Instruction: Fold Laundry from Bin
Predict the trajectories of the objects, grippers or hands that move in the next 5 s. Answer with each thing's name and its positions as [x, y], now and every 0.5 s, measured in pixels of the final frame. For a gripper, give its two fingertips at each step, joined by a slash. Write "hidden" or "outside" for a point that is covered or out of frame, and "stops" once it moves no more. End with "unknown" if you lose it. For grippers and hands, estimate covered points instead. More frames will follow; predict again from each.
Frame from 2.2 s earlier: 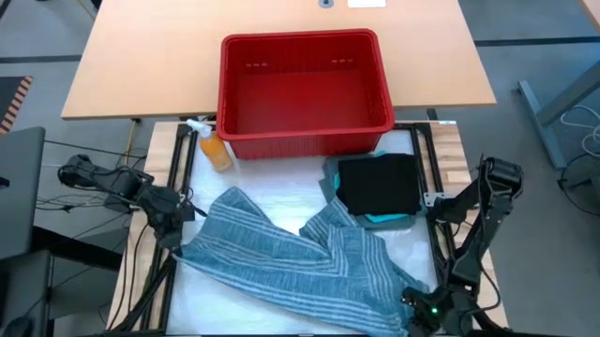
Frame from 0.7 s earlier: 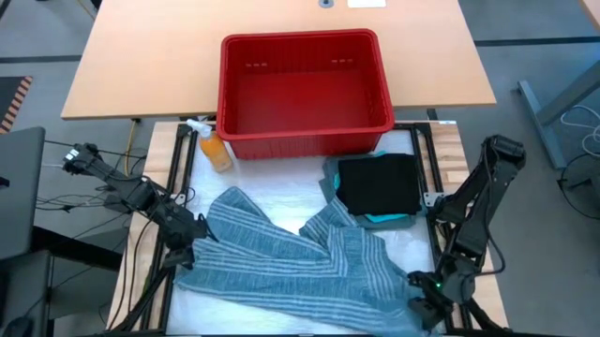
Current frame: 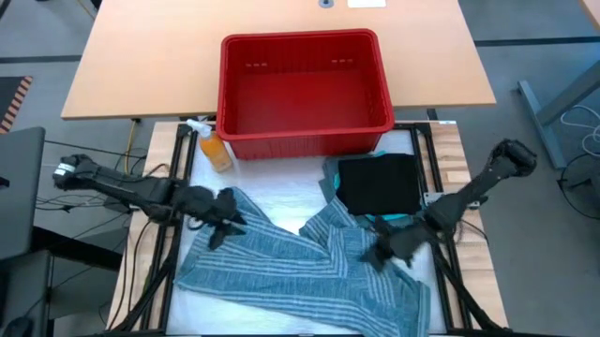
robot's left gripper: [246, 226]/[245, 234] [255, 219]/[255, 227] [255, 223]/[253, 230] [252, 223]/[251, 230] [252, 204]/[252, 212] [242, 192]/[243, 200] [244, 192]/[244, 194] [235, 191]/[235, 191] [234, 188]/[234, 188] [230, 186]/[230, 186] [221, 184]/[221, 184]
robot's right gripper: [361, 264]/[364, 261] [314, 223]/[317, 218] [324, 212]/[325, 203] [338, 210]/[338, 197] [343, 207]/[343, 205] [340, 213]/[340, 211] [345, 216]/[345, 215] [351, 200]/[351, 198] [394, 208]/[394, 207] [403, 198]/[403, 196] [398, 184]/[398, 183]

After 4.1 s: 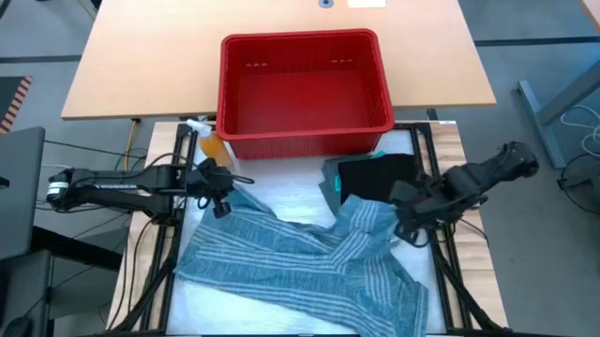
blue striped pants: [313, 262] [313, 261] [312, 259] [312, 260] [310, 270] [309, 277] [307, 280] stops
robot's left gripper: [234, 189]/[234, 189] [228, 184]/[228, 184] [219, 186]/[219, 186] [222, 195]/[222, 195] [222, 220]/[222, 220] [217, 246]/[217, 246] [208, 238]/[208, 238] [209, 240]/[209, 240] [205, 246]/[205, 247] [205, 254]/[206, 262] [294, 287]/[289, 298]
robot's right gripper: [399, 211]/[400, 209] [402, 192]/[402, 191] [397, 187]/[397, 185] [391, 208]/[391, 206] [403, 270]/[404, 268] [391, 326]/[391, 324] outside [382, 322]/[383, 320] [401, 319]/[402, 317] [394, 314]/[395, 312] [391, 313]/[392, 311]

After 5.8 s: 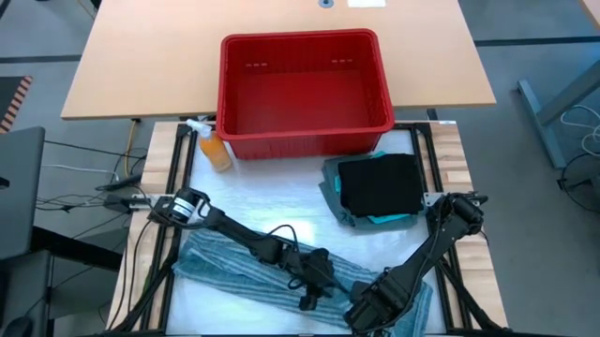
robot's left gripper: [333, 288]/[331, 298] [334, 284]/[332, 293] [332, 295]/[330, 302] [326, 316]/[326, 316] [318, 297]/[318, 297] [312, 299]/[312, 299] [315, 300]/[315, 300] [314, 303]/[314, 303] [314, 303]/[314, 303] [312, 301]/[312, 301] [314, 299]/[313, 305]
robot's right gripper: [389, 315]/[389, 313] [388, 315]/[389, 313] [386, 315]/[387, 313] [393, 323]/[394, 321] [388, 307]/[389, 305] [389, 285]/[390, 283] [393, 284]/[396, 278] [394, 286]/[402, 274] [386, 273]/[393, 260] [381, 290]/[388, 276] [404, 298]/[417, 289]

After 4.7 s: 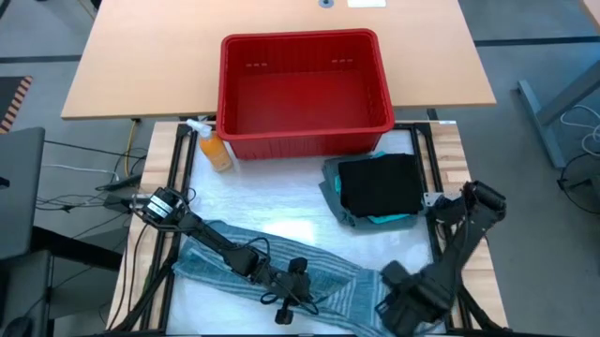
blue striped pants: [307, 282] [307, 282] [309, 278] [315, 269] [314, 252] [311, 251] [311, 251] [311, 251] [311, 251] [311, 251] [300, 246]
robot's left gripper: [312, 302]/[312, 303] [310, 292]/[308, 301] [286, 264]/[286, 272] [278, 250]/[280, 257] [281, 228]/[283, 235] [285, 237]/[286, 245] [312, 265]/[311, 274] [314, 263]/[313, 272] [329, 257]/[328, 265] [331, 259]/[331, 267] [328, 264]/[327, 272]
robot's right gripper: [396, 301]/[408, 291] [396, 293]/[408, 283] [363, 306]/[371, 293] [365, 291]/[372, 278] [367, 267]/[372, 253] [392, 290]/[401, 278] [422, 285]/[437, 279] [414, 282]/[427, 277] [414, 283]/[419, 280] [420, 271]/[421, 270] [376, 256]/[377, 255]

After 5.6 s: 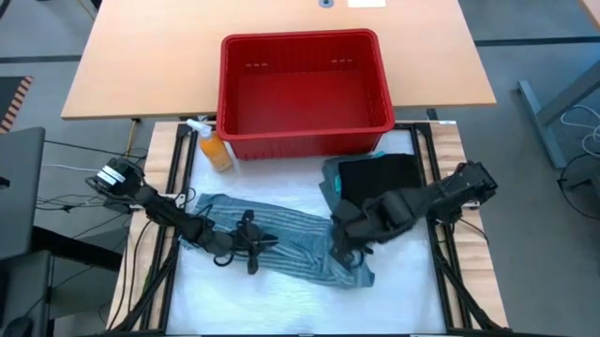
blue striped pants: [286, 241] [265, 235] [250, 227] [239, 219] [235, 217] stops
robot's left gripper: [279, 239]/[280, 242] [259, 240]/[259, 240] [208, 243]/[208, 243] [199, 250]/[199, 250] [172, 247]/[172, 247] [181, 242]/[181, 242] [211, 244]/[211, 244] [253, 269]/[252, 270] [280, 252]/[276, 265] [281, 238]/[277, 251] [279, 231]/[278, 239]
robot's right gripper: [344, 238]/[344, 237] [292, 209]/[293, 208] [222, 194]/[223, 193] [209, 186]/[209, 185] [198, 190]/[198, 189] [203, 198]/[204, 189] [266, 209]/[267, 195] [297, 223]/[305, 214] [292, 210]/[302, 207] [277, 208]/[285, 207] [274, 207]/[280, 206]

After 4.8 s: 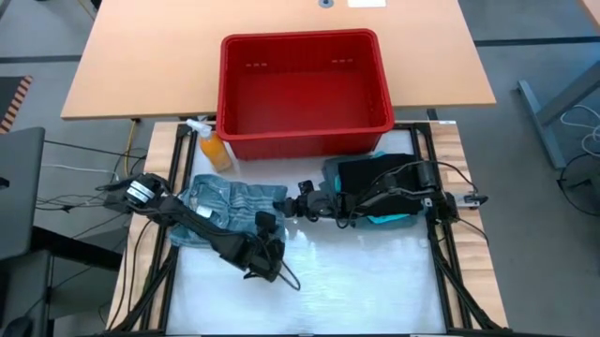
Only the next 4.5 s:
blue striped pants: [231, 215] [235, 211] [246, 199] [261, 181] [276, 163] [269, 185] [280, 218] [282, 201] [273, 209] [285, 248]
robot's left gripper: [278, 227]/[276, 240] [281, 241]/[281, 241] [265, 219]/[265, 219] [256, 209]/[256, 209] [241, 165]/[241, 165] [231, 157]/[231, 157] [259, 237]/[259, 237] [246, 202]/[246, 202] [250, 220]/[250, 220] [280, 300]/[280, 300]
robot's right gripper: [273, 206]/[280, 205] [274, 203]/[275, 202] [279, 178]/[280, 178] [282, 168]/[282, 167] [273, 129]/[274, 128] [263, 132]/[263, 131] [283, 204]/[283, 202] [275, 165]/[276, 164] [278, 209]/[278, 208] [308, 291]/[308, 289]

